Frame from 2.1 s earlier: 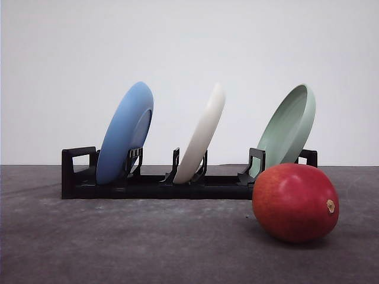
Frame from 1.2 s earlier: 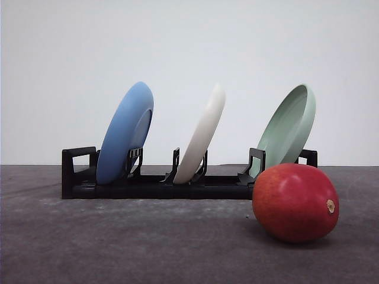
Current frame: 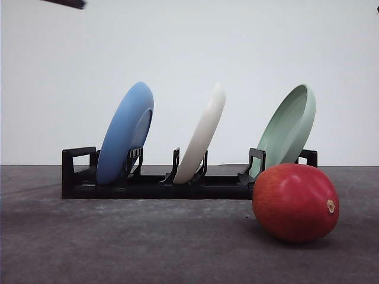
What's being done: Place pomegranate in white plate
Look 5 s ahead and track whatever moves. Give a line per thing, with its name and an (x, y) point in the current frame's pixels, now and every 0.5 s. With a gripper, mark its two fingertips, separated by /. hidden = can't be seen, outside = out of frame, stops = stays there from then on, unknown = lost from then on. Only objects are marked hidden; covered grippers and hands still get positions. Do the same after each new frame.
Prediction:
white plate: (200, 134) (200, 134) (200, 134) (200, 134) (198, 130) (195, 114) (184, 90) (173, 83) (153, 104) (126, 139) (139, 193)
robot's left gripper: (95, 2)/outside (178, 58)/(197, 53) (207, 106)/(227, 108) (208, 124)/(222, 126) (219, 125)/(219, 125) (216, 95)/(216, 95) (208, 51)/(208, 51) (226, 22)/(226, 22) (194, 25)/(195, 24) (194, 113)/(194, 114) (208, 197)/(208, 197)

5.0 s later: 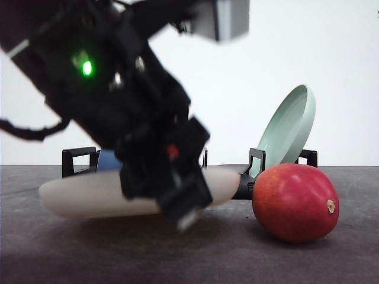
white plate: (139, 193) (136, 225) stops
red pomegranate: (295, 203) (295, 203) (295, 203) (295, 203) (295, 203) (295, 203) (290, 184) (274, 127) (212, 158) (165, 195) (164, 194)
robot's left gripper: (207, 200)/(208, 201) (186, 206)/(206, 237) (107, 122)/(133, 104) (3, 93)/(31, 86) outside/(23, 84) stops
robot's right gripper: outside outside outside outside (350, 101)/outside (258, 152)/(310, 169) (255, 214)/(299, 222) (231, 138)/(269, 147) (130, 173)/(171, 177) (118, 207)/(170, 208) (122, 107)/(168, 123)

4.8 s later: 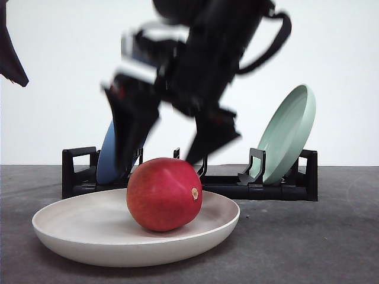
robot's left gripper: outside/(23, 84) outside/(23, 84) outside/(23, 84) outside/(0, 97) outside outside outside outside stops
robot's right gripper: (115, 176)/(166, 181) (204, 102)/(241, 123) (312, 100)/(352, 120) (333, 112)/(335, 112) (333, 112)/(335, 112) (333, 111)/(335, 112) (333, 111)/(335, 112) (333, 111)/(335, 112) (333, 111)/(335, 112) outside outside

